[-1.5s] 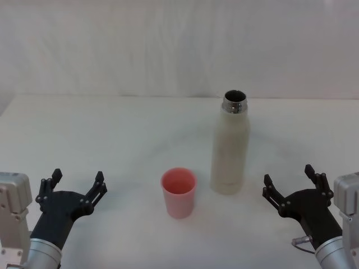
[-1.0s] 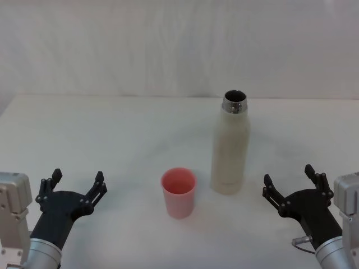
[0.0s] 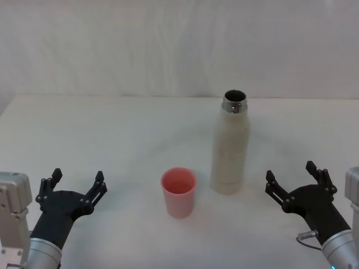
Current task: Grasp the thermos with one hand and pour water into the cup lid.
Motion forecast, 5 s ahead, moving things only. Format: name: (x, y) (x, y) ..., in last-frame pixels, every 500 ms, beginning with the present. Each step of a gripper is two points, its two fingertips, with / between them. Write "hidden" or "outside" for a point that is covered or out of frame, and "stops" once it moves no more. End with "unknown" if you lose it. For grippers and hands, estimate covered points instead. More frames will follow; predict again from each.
robot's right gripper: (271, 174)/(309, 166) (254, 168)/(289, 157) (238, 163)/(271, 151) (228, 158)/(261, 146) (226, 153)/(259, 141) (221, 150)/(253, 138) (219, 148)/(250, 136) (216, 145)/(247, 134) (215, 142)/(246, 132) (213, 140)/(244, 131) (211, 139)/(242, 129)

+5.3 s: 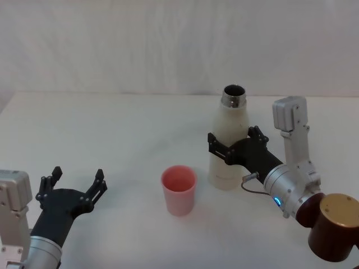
cream thermos bottle: (229, 140) (229, 140) (234, 140) (252, 140) (255, 142) (250, 144) (241, 150) (238, 154) stops
robot's right gripper: (211, 139)/(242, 129) (212, 139)/(242, 129) (215, 137)/(246, 127) (233, 139)/(265, 125) (239, 142)/(269, 120) (228, 149)/(255, 123) (221, 160)/(244, 131) (222, 165)/(241, 135) (224, 167)/(241, 136) (221, 169)/(236, 138) (223, 171)/(235, 139)

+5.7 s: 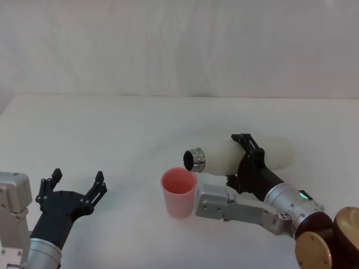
cream thermos bottle: (240, 156) (240, 156) (240, 155) (240, 153) (240, 152) (240, 151) (240, 150) (240, 149) (240, 148) stops
robot's right gripper: (224, 171)/(235, 139) (225, 172)/(234, 140) (226, 170)/(234, 138) (226, 168)/(233, 137) (226, 168)/(232, 136) (227, 167)/(232, 136) (226, 167)/(231, 135) (227, 166)/(231, 135) (227, 165)/(230, 134) stops

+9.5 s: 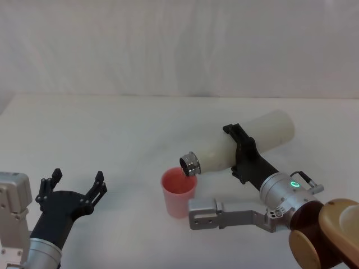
cream thermos bottle: (238, 143) (240, 142) (241, 141) (245, 139) (254, 135) (263, 131) (260, 128) (249, 129) (241, 132) (236, 135) (235, 137)
robot's right gripper: (227, 161)/(227, 131) (228, 162)/(228, 131) (228, 158)/(233, 126) (228, 154)/(243, 121) (234, 146)/(260, 116) (243, 140)/(275, 115) (239, 131)/(272, 116) (227, 130)/(257, 118) (220, 131)/(250, 120) (216, 132)/(246, 122) (217, 134)/(246, 124)

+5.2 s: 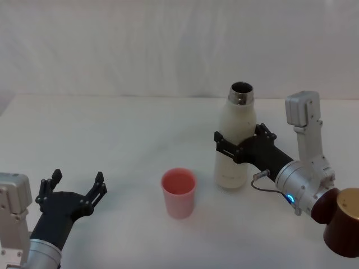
cream thermos bottle: (236, 137) (235, 139) (234, 141) (233, 144) stops
robot's right gripper: (218, 135)/(247, 125) (217, 137)/(246, 127) (215, 140)/(244, 128) (215, 143)/(244, 131) (216, 144)/(245, 133) (215, 144)/(246, 133) (215, 144)/(245, 133) (216, 146)/(247, 134) (219, 147)/(249, 136) (225, 154)/(255, 142) (242, 167)/(273, 154)

